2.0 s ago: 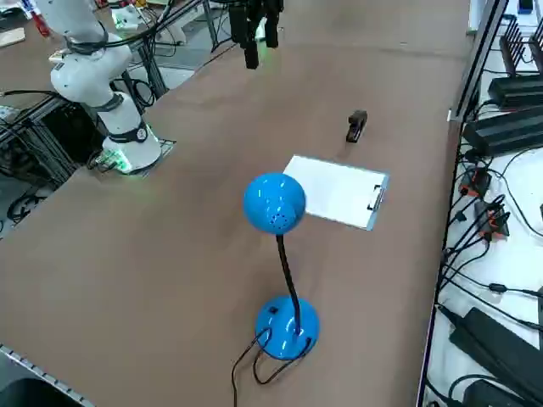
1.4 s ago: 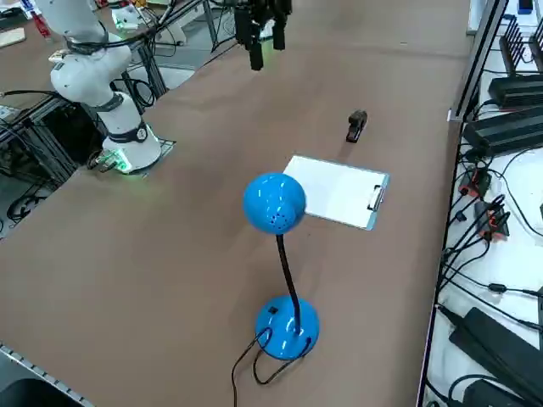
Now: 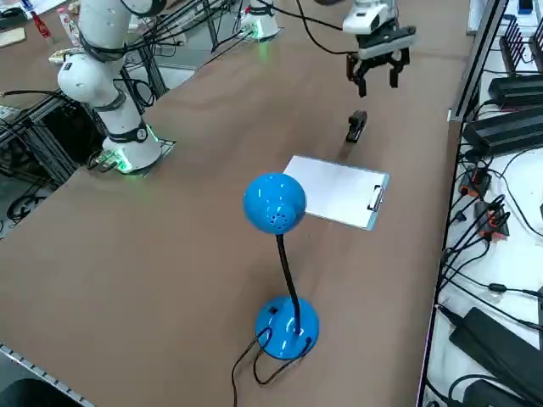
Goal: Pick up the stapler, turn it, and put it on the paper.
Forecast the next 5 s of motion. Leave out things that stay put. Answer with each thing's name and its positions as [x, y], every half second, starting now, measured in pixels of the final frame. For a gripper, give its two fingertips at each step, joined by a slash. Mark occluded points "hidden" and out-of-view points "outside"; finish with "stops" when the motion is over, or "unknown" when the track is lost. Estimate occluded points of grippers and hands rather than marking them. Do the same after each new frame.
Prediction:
black stapler: [357, 125] [357, 125] [357, 125] [357, 125] [357, 125] [357, 125] [356, 125] [355, 125] [352, 125] [340, 124] [329, 122]
gripper: [363, 95]/[395, 87] [365, 98]/[396, 96] [357, 102]/[384, 107] [353, 106]/[378, 111] [350, 106]/[375, 111] [346, 111]/[371, 116] [343, 115]/[367, 121] [343, 119]/[362, 123] [348, 121]/[359, 123] [343, 116]/[354, 118] [329, 111]/[340, 110]

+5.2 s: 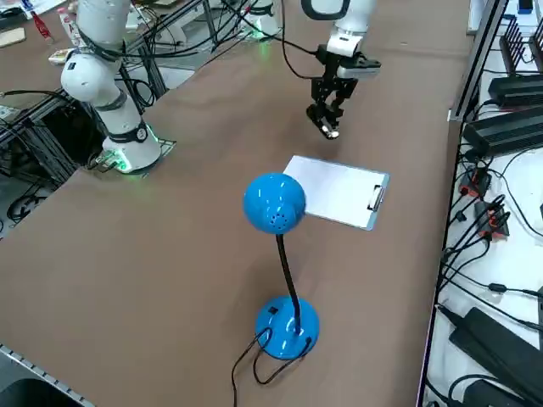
black stapler: [323, 121] [318, 139] [314, 156] [315, 166] [319, 169] [320, 174] [322, 177] stops
gripper: [320, 118]/[331, 117] [312, 145]/[320, 140] [308, 163]/[313, 156] [317, 168]/[321, 160] [322, 176]/[326, 167] [322, 179]/[325, 171] [325, 178]/[328, 170] [325, 180]/[329, 173] [325, 182]/[330, 174] [324, 177]/[333, 160] [311, 139]/[325, 123]

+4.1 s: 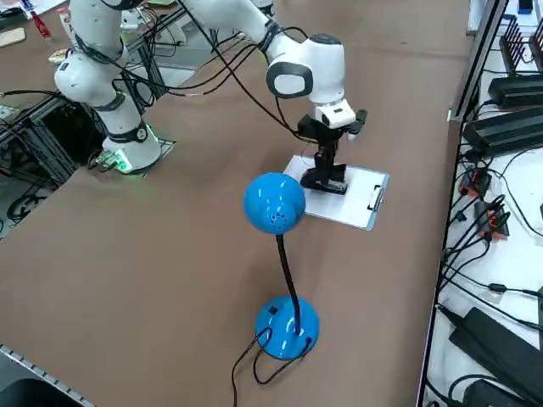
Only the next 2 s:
gripper: [325, 183]/[330, 172] [323, 170]/[333, 153] [304, 128]/[320, 112] [271, 81]/[293, 63] [243, 55]/[269, 37]

